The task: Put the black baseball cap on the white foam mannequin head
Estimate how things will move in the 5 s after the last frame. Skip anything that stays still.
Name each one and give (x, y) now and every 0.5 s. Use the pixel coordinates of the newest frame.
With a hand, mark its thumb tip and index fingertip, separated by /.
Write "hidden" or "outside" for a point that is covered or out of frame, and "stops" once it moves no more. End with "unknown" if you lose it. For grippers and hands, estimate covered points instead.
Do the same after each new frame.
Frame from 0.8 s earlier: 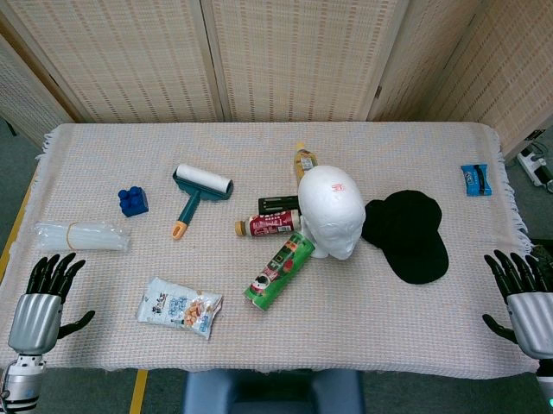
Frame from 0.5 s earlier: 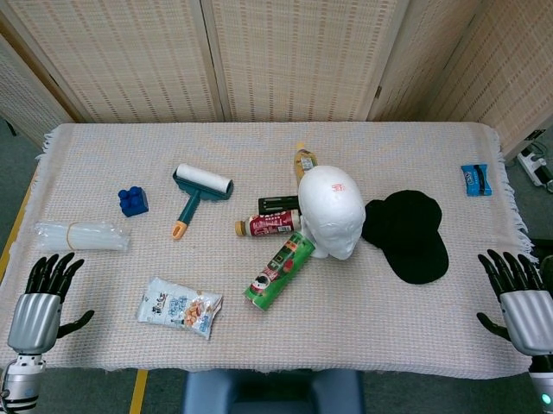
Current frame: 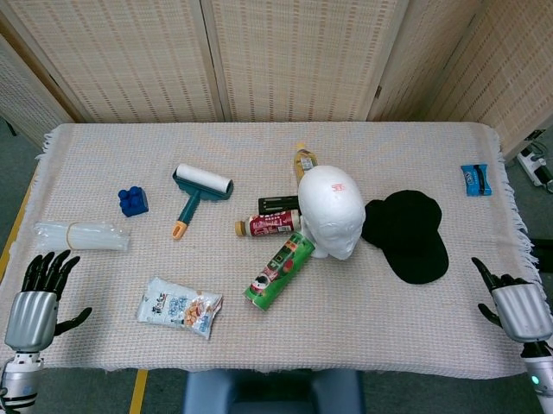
black baseball cap: (407, 235) (407, 235) (407, 235) (407, 235) (407, 235) (404, 232) (404, 221) (402, 209) (402, 201) (403, 192) (411, 184)
left robot hand: (91, 309)/(79, 257) (86, 303)/(74, 256) (83, 299)/(71, 255) (80, 296)/(69, 253) (79, 294)/(68, 251) (77, 292)/(66, 250) (74, 290)/(62, 249) (71, 288)/(57, 248) (69, 287)/(51, 244) (68, 287)/(47, 243) (68, 288)/(46, 242)
right robot hand: (480, 304)/(473, 258) (459, 296)/(457, 271) (448, 292)/(447, 267) (438, 287)/(437, 263) (432, 280)/(432, 257) (428, 272)/(428, 253) (427, 258)/(428, 242) (427, 244)/(430, 232) (430, 231)/(433, 221) (443, 213)/(443, 209) (457, 197)/(457, 191)

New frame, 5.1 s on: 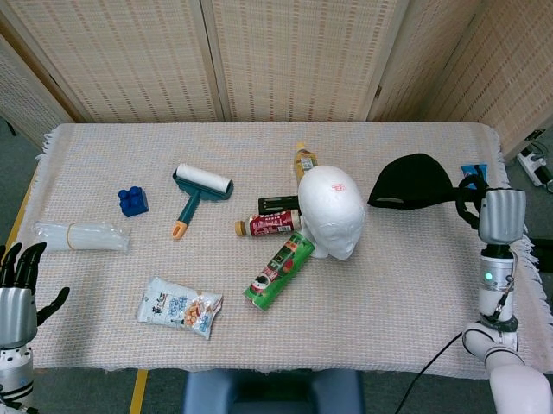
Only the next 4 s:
black baseball cap: (413, 183) (403, 145) (360, 124) (323, 146) (330, 177) (339, 199) (338, 210) stops
left robot hand: (68, 288)/(46, 242) (66, 287)/(42, 242) (60, 286)/(33, 240) (56, 286)/(25, 240) (56, 288)/(24, 241) (57, 289)/(25, 241) (57, 288)/(25, 241) (61, 289)/(31, 242) (65, 292)/(37, 244)
right robot hand: (460, 194)/(460, 187) (449, 154)/(449, 148) (405, 131)/(406, 125) (365, 160)/(366, 153) (377, 200)/(377, 194) (388, 226)/(388, 221) (386, 238)/(386, 231) (411, 258)/(413, 229) (432, 274)/(437, 225)

